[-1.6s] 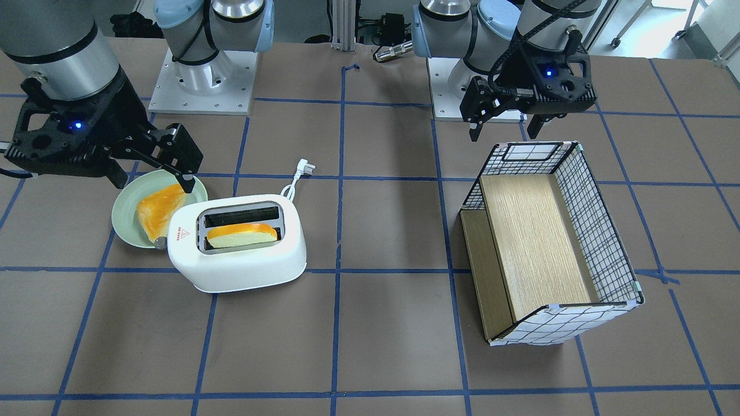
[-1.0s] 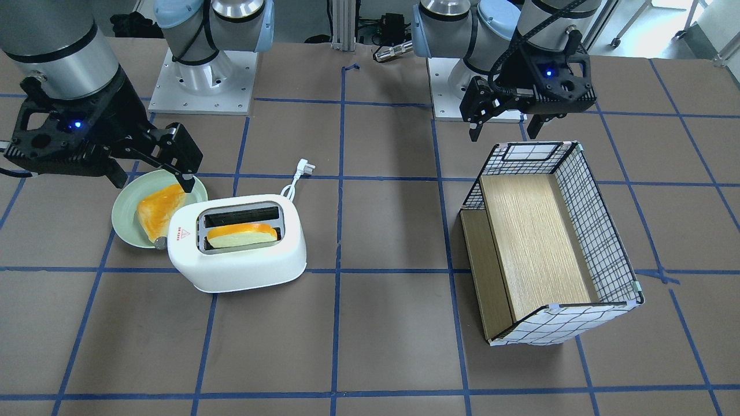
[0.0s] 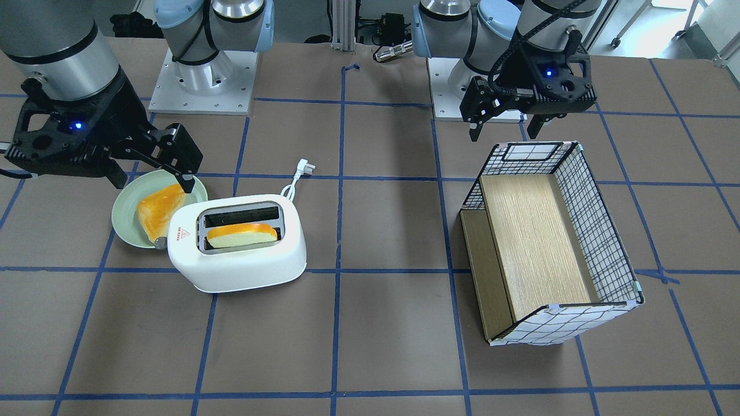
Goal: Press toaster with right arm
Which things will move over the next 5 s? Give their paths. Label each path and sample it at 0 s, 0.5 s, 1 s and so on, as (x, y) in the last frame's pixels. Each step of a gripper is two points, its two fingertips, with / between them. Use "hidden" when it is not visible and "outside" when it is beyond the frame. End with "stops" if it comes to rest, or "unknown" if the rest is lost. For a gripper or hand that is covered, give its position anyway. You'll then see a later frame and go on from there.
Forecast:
robot's right gripper: (189, 187)/(126, 183) (176, 191)/(143, 189) (158, 190)/(158, 190) (122, 196)/(122, 196) (100, 208)/(100, 208) (124, 222)/(124, 222) (143, 235)/(143, 236) (156, 239)/(156, 240) (159, 242)/(159, 242) (160, 248)/(159, 248) (161, 248)/(161, 248)

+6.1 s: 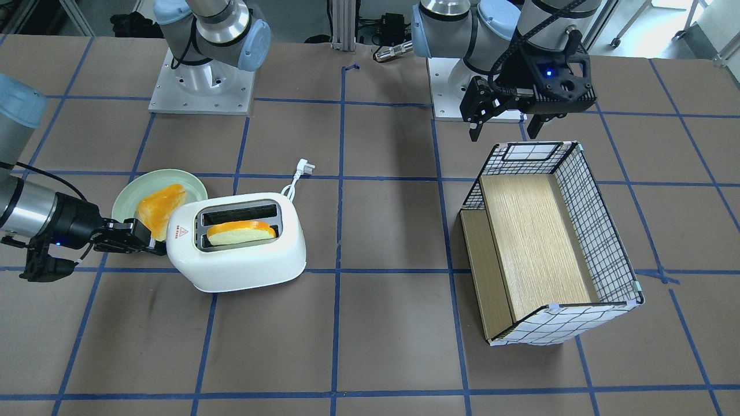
robot's right gripper: (166, 250)/(166, 250) (167, 255)/(167, 255) (169, 256)/(169, 257) (169, 257)/(169, 257) (157, 251)/(157, 251) (145, 236)/(145, 236) (116, 218)/(115, 218) (92, 179)/(92, 179) (143, 163)/(143, 163) (157, 169)/(156, 169) (161, 179)/(143, 177)

